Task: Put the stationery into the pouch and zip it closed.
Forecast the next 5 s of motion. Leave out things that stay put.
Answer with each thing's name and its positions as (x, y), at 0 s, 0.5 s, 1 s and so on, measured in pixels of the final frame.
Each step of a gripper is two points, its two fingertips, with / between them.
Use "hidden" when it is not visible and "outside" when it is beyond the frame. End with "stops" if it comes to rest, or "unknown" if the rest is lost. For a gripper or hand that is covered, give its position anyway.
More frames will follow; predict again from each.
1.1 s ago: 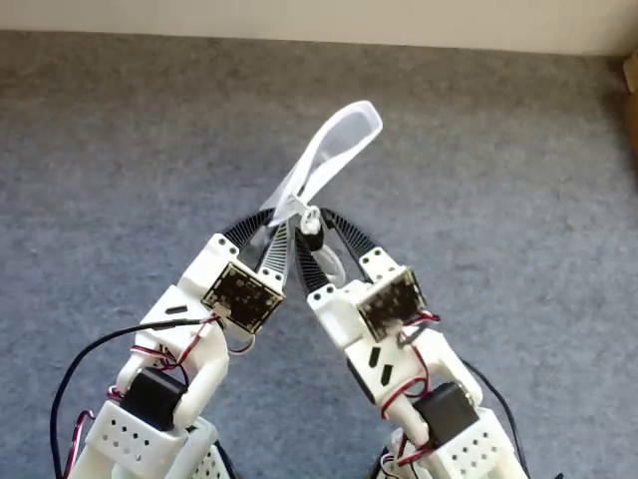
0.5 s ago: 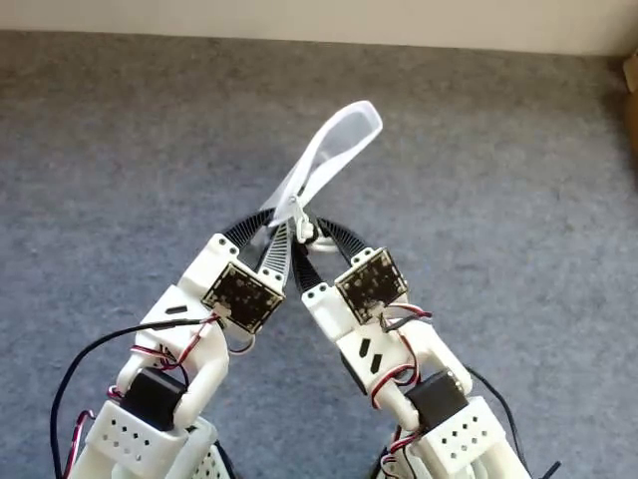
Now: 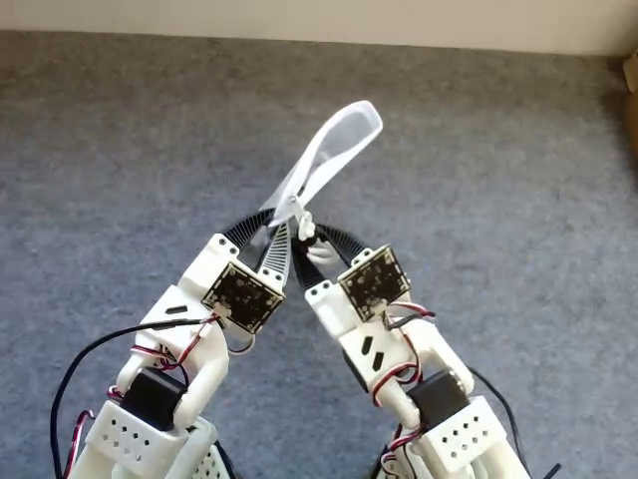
translucent mesh zipper pouch: (315, 174) (323, 184) (328, 190) (330, 193) (326, 190) (320, 182) (317, 196) (314, 197) (301, 213) (278, 237) (248, 247)
left gripper: (275, 209)/(286, 217) (277, 209)/(296, 226) (275, 208)/(307, 228) (284, 210)/(314, 236) (289, 209)/(312, 231) (291, 208)/(303, 218) (298, 226)/(309, 236) (287, 226)/(298, 236) (271, 238)/(282, 248) (222, 258)/(235, 268) (179, 258)/(192, 266)
right gripper: (294, 237)/(314, 225) (329, 217)/(350, 209) (328, 231)/(347, 223) (324, 240)/(343, 227) (323, 243)/(342, 228) (324, 242)/(344, 228) (374, 203)/(394, 197) (379, 200)/(400, 193) (396, 195)/(417, 190) (405, 194)/(426, 190) (399, 191)/(421, 186)

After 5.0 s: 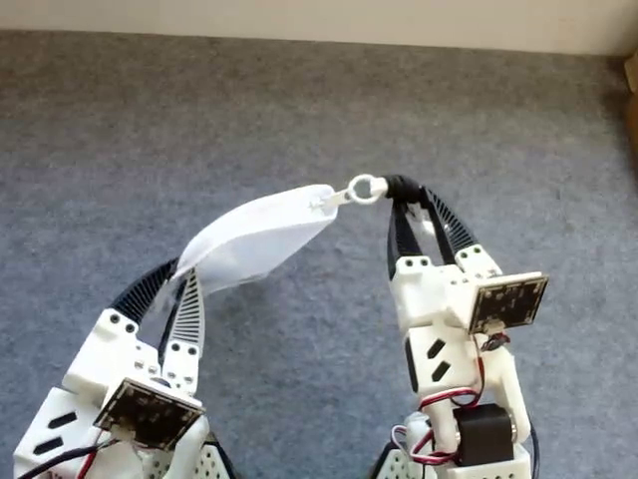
translucent mesh zipper pouch: (248, 247) (230, 223) (172, 182) (169, 200) (211, 248) (222, 262) (233, 277) (265, 367) stops
white pen: hidden (234, 251) (194, 233) hidden hidden hidden hidden (280, 352) stops
green and white glue stick: hidden (206, 293) (192, 267) hidden (148, 277) hidden hidden (236, 336) stops
pastel blue and pink pen: hidden (230, 262) (199, 242) hidden hidden hidden hidden (259, 323) stops
left gripper: (179, 258)/(192, 266) (166, 224)/(180, 227) (132, 189)/(144, 191) (173, 194)/(187, 200) (237, 220)/(260, 232) (232, 237)/(263, 250) (227, 253)/(266, 267) (181, 230)/(245, 241) (175, 223)/(203, 226) (154, 228)/(158, 229) (160, 276)/(166, 277)
right gripper: (399, 191)/(421, 186) (426, 189)/(480, 186) (425, 186)/(478, 184) (425, 186)/(477, 184) (425, 186)/(477, 184) (425, 186)/(477, 184) (425, 186)/(477, 184) (416, 186)/(467, 184) (412, 188)/(438, 183) (415, 231)/(424, 230) (415, 288)/(424, 287)

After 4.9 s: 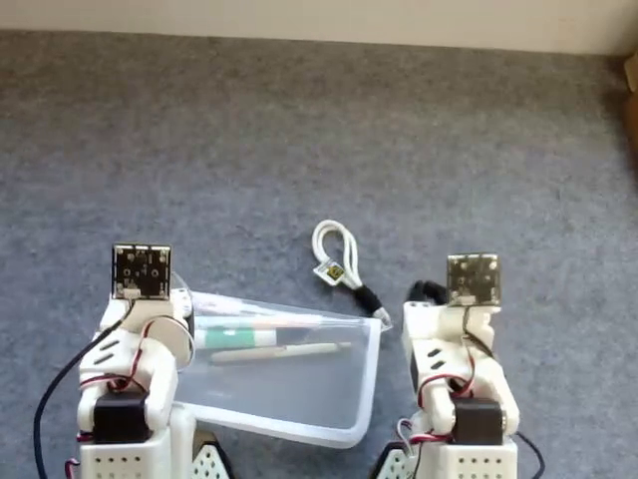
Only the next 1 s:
left gripper: (159, 269)/(165, 270) (162, 304)/(168, 305) (165, 323)/(171, 324)
right gripper: (417, 282)/(426, 281) (409, 312)/(418, 310) (409, 335)/(418, 333)

